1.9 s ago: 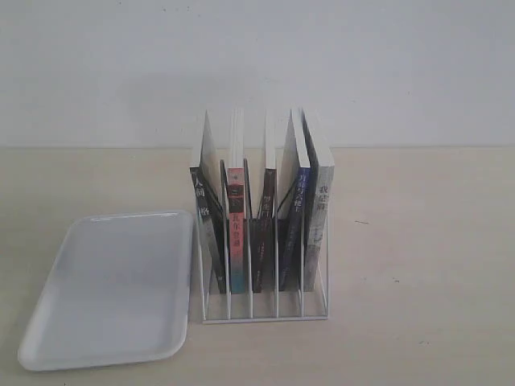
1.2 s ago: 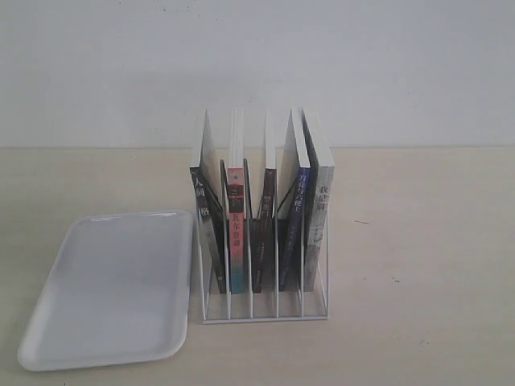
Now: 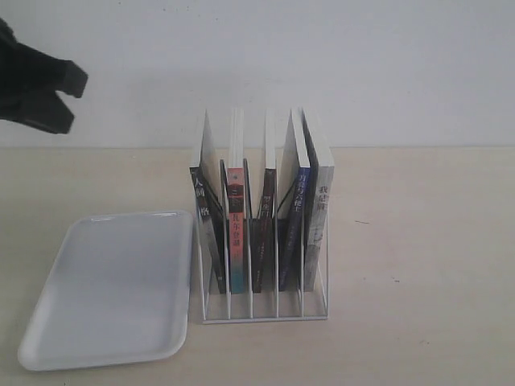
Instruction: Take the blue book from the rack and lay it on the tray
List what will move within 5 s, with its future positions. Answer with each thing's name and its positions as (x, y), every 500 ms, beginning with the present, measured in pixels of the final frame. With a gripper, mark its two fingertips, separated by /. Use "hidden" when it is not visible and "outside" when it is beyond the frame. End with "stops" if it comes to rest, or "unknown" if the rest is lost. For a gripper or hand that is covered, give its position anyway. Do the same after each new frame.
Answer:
black book: (210, 199) (210, 199) (210, 199) (209, 199) (203, 197) (200, 182) (193, 141) (191, 131) (192, 146) (194, 168) (199, 197)
black robot gripper: (53, 132)/(69, 130) (126, 127)/(151, 123) (174, 136)/(205, 131) (183, 152)/(213, 148) (185, 148)/(206, 145) (186, 126)/(205, 126) (171, 78)/(194, 78) (165, 68)/(189, 68) (169, 87)/(190, 87) (173, 111)/(194, 110) (182, 140)/(202, 137)

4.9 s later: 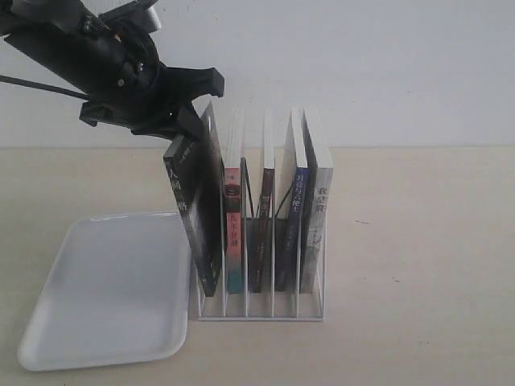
black book: (199, 195) (201, 206) (202, 210) stops
red and teal book: (234, 199) (234, 199) (234, 199) (234, 199) (234, 199) (234, 199) (234, 199) (233, 199) (231, 199) (225, 151) (218, 112)
black robot gripper: (182, 140)/(200, 138) (180, 140)/(208, 134) (173, 128)/(205, 122) (178, 121)/(212, 117) (211, 123)/(246, 122) (218, 128)/(252, 129) (217, 146)/(251, 148) (223, 148)/(249, 150) (224, 147)/(246, 150) (209, 88)/(234, 92) (192, 43)/(220, 45)

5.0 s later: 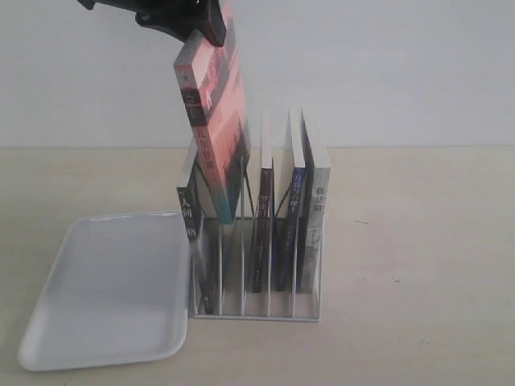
red and teal book: (218, 112) (219, 122) (223, 154) (229, 197) (230, 204) stops
black robot gripper: (192, 43)/(220, 45) (196, 54)/(223, 57) (207, 89)/(232, 92) (220, 135)/(246, 137) (218, 127)/(250, 129) (247, 127)/(279, 128) (278, 128)/(310, 129) (286, 136)/(315, 137) (285, 141)/(308, 141) (285, 144)/(306, 145) (287, 148)/(308, 149)

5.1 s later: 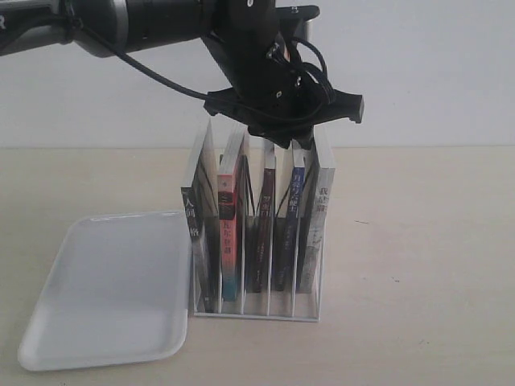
blue book: (291, 197) (286, 197) (286, 197) (285, 192) (283, 188) (281, 183) (278, 138) (273, 92) (263, 44) (249, 20) (196, 23)
black robot gripper: (287, 148)/(308, 149) (279, 153)/(301, 154) (281, 155)/(303, 156) (277, 148)/(297, 149) (273, 140)/(292, 142) (270, 133)/(287, 134) (262, 83)/(283, 85) (245, 27)/(271, 28) outside outside outside

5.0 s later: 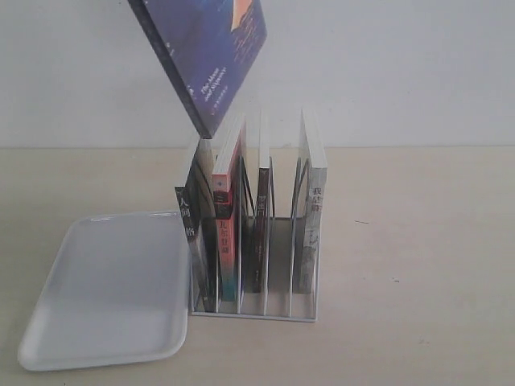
blue book: (196, 23) (85, 24) (89, 26) (40, 104) (64, 219) (88, 266) (99, 262) (100, 257) (99, 257) (98, 265) (121, 275)
black robot gripper: outside outside outside (0, 10)/(10, 14) (45, 130)/(51, 136) (76, 187)/(80, 195) (86, 187)/(89, 195) (86, 182)/(90, 191) (88, 177)/(91, 189) (91, 163)/(96, 184) (90, 138)/(99, 160)

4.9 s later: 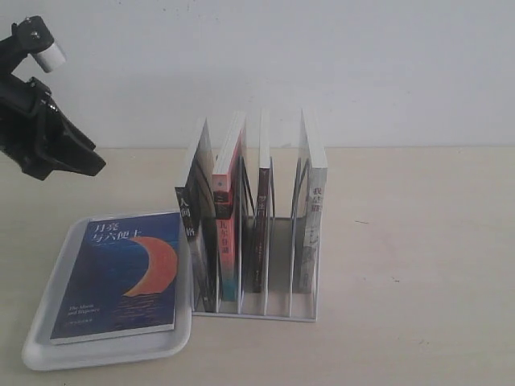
black robot gripper: (94, 147)/(102, 168) (76, 102)/(85, 127) (67, 86)/(77, 108) (58, 71)/(69, 88) (56, 68)/(68, 84) (27, 32)/(38, 47) outside outside outside outside outside

